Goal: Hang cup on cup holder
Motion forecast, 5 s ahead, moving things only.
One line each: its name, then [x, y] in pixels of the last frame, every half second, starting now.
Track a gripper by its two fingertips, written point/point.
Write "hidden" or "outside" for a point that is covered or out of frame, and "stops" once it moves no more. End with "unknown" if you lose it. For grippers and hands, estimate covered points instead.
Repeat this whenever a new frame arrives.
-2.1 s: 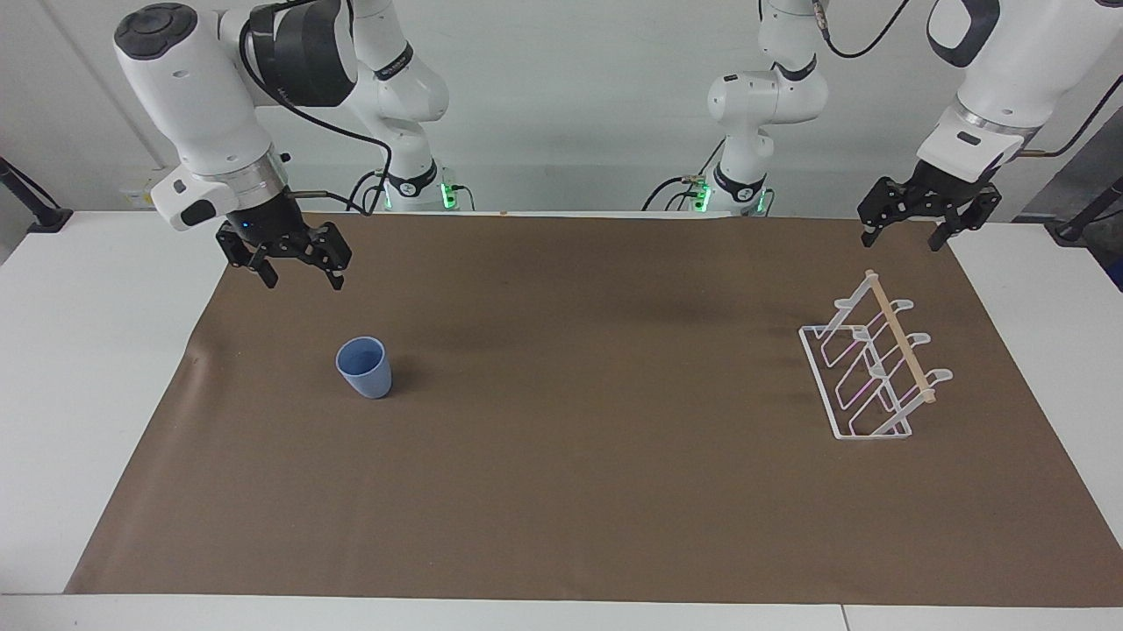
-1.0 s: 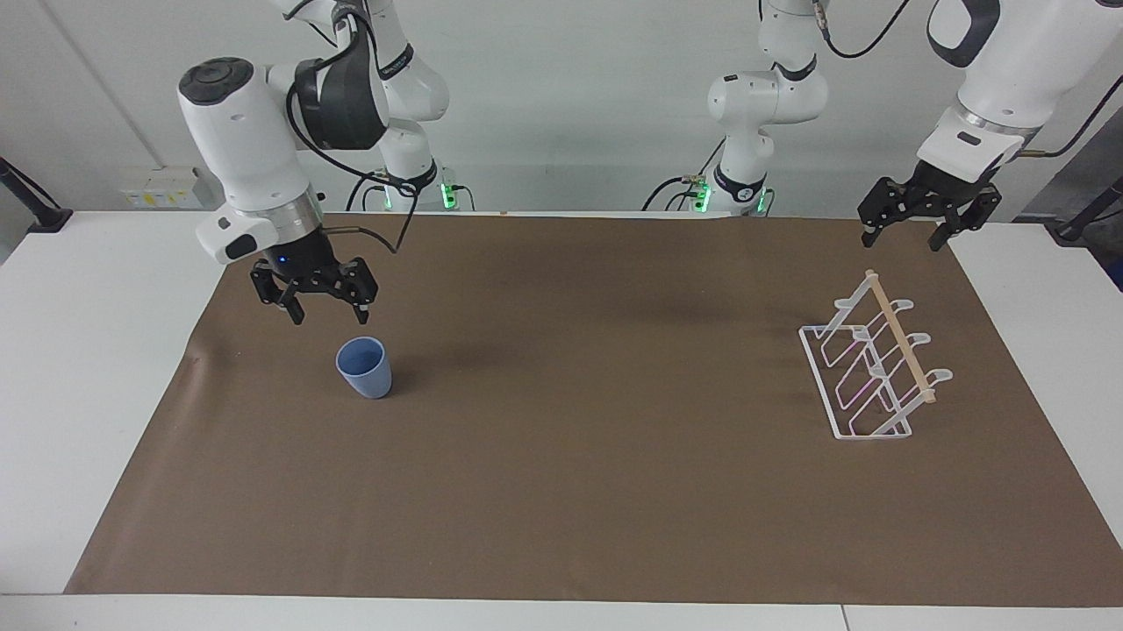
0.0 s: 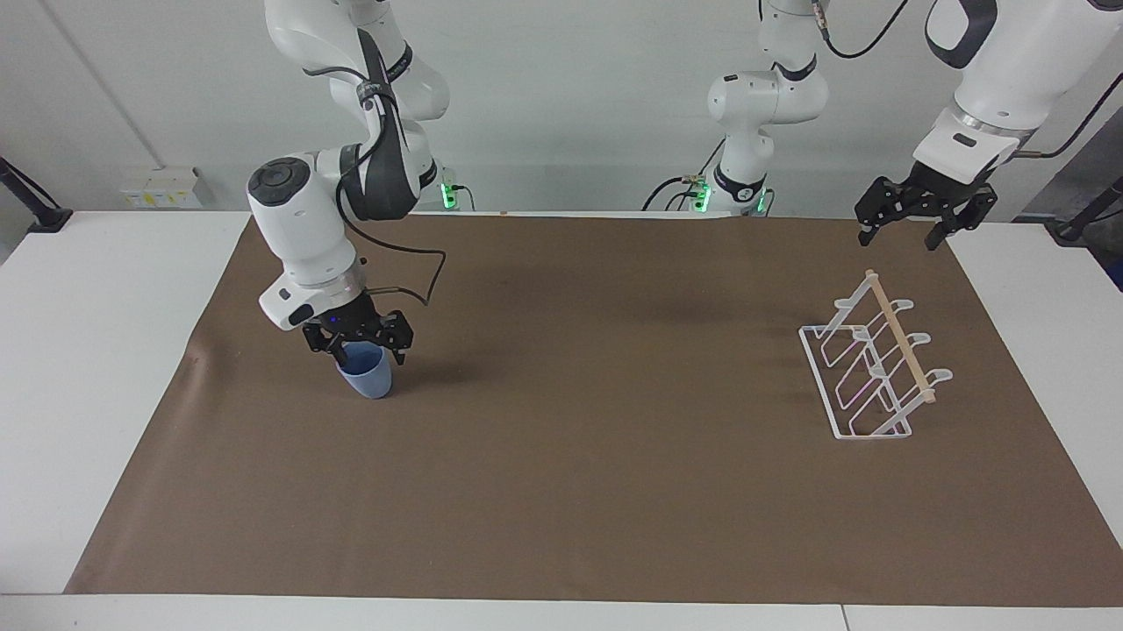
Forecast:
blue plastic cup: [363, 366] [363, 366] [363, 366] [363, 366] [364, 369] [364, 372] [361, 373] [344, 360] [334, 332] [344, 305] [404, 299]
robot's left gripper: [868, 240]/[931, 243] [865, 238]/[927, 241] [861, 234]/[923, 237] [853, 232]/[913, 233] [831, 232]/[881, 221] [826, 232]/[873, 218] [821, 230]/[863, 216] [810, 232]/[834, 207] [801, 238]/[804, 204] [775, 230]/[773, 191] [740, 248]/[726, 208]
robot's right gripper: [346, 362]/[399, 362] [355, 361]/[407, 360] [359, 363]/[409, 363] [366, 364]/[408, 364] [384, 367]/[392, 367] [385, 366]/[388, 366] [381, 367]/[384, 367] [363, 353]/[366, 353] [359, 319]/[362, 318] [366, 295]/[370, 294] [424, 286]/[427, 285]

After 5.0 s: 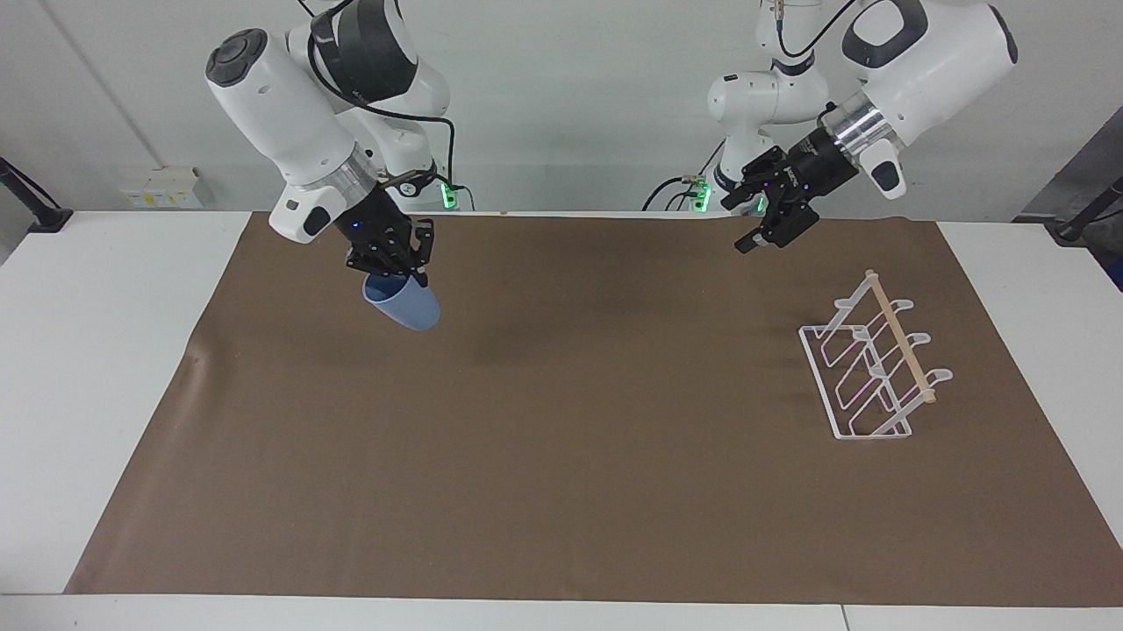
blue plastic cup: [402, 300] [485, 277] [559, 255] [591, 246] [597, 244] [598, 246] [598, 247] [598, 247] [603, 248] [623, 252] [678, 269]
robot's left gripper: [742, 247]/[728, 207] [696, 272]/[678, 235] [650, 292]/[634, 252] [647, 274]/[636, 232] [645, 275]/[629, 235] [640, 282]/[620, 244] [626, 276]/[608, 238] [622, 275]/[608, 246] [619, 274]/[606, 247] [637, 281]/[627, 253] [699, 299]/[694, 272]
robot's right gripper: [422, 287]/[425, 285] [498, 263]/[501, 261] [591, 238]/[594, 236] [615, 230]/[618, 228] [618, 230]/[621, 228] [618, 232]/[621, 230] [618, 232]/[622, 230] [618, 233]/[621, 230] [616, 234]/[623, 230] [592, 242]/[640, 210] [589, 242]/[641, 207]

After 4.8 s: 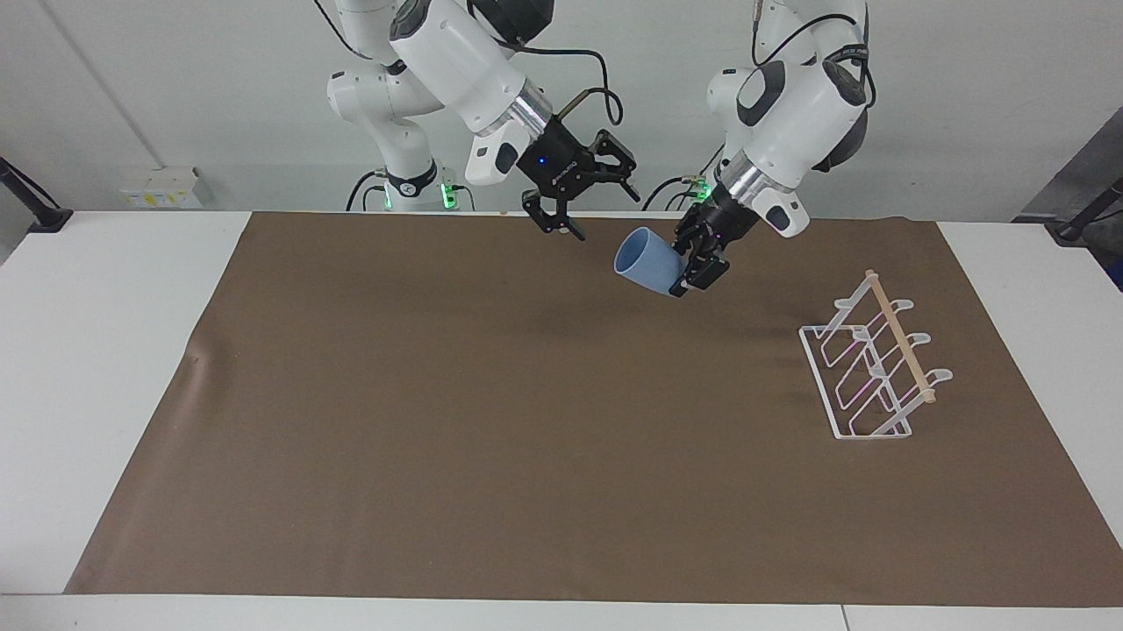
blue plastic cup: [653, 263] [726, 281] [808, 289] [861, 311] [903, 339] [917, 352] [916, 354] [916, 356] [912, 359] [905, 361] [886, 372]
robot's left gripper: [677, 293]/[671, 266] [754, 306]/[752, 280] [833, 309]/[835, 281] [889, 328]/[899, 297] [935, 356]/[946, 323] [948, 370]/[958, 337] [945, 372]/[957, 339] [943, 373]/[956, 340] [939, 374]/[952, 342] [932, 375]/[944, 343] [927, 375]/[941, 338]
robot's right gripper: [589, 242]/[641, 207] [579, 249]/[631, 214] [531, 268]/[587, 240] [445, 298]/[505, 280] [378, 300]/[442, 291] [321, 262]/[387, 260] [306, 253]/[369, 255] [307, 255]/[367, 261] [299, 250]/[357, 257] [272, 252]/[330, 258] [274, 253]/[334, 257]

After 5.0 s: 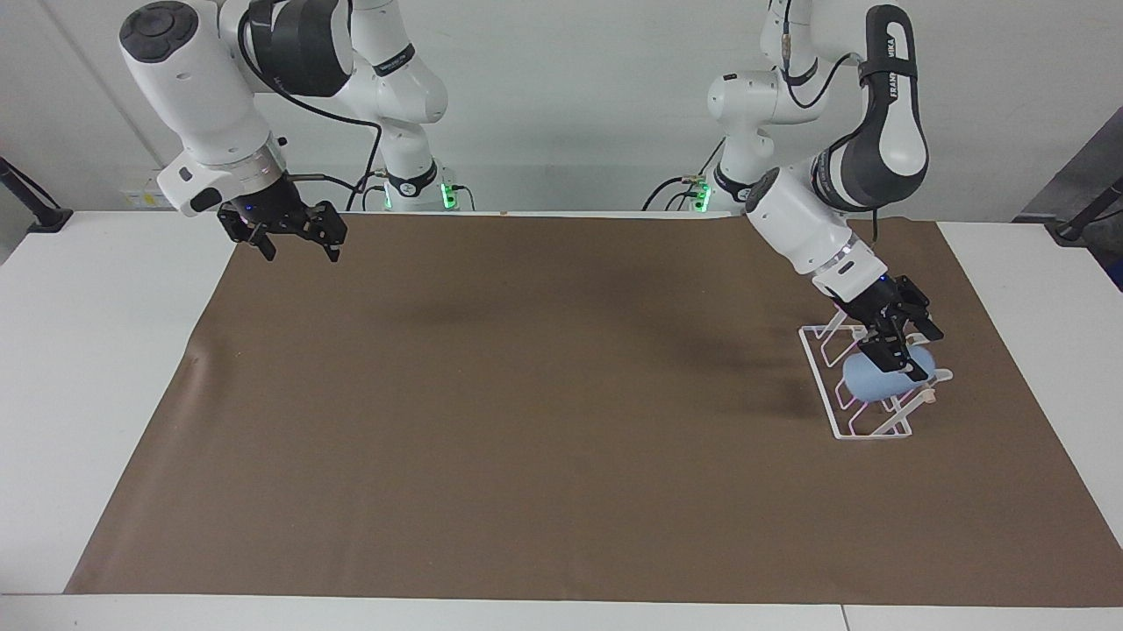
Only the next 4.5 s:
blue plastic cup: [888, 372] [854, 386] stops
robot's left gripper: [927, 375]/[941, 339] [925, 376]/[940, 334] [911, 389]/[910, 348] [883, 367]/[882, 329] [856, 315]/[873, 281] [842, 303]/[876, 278] [841, 274]/[896, 267] [851, 240]/[911, 238] stops

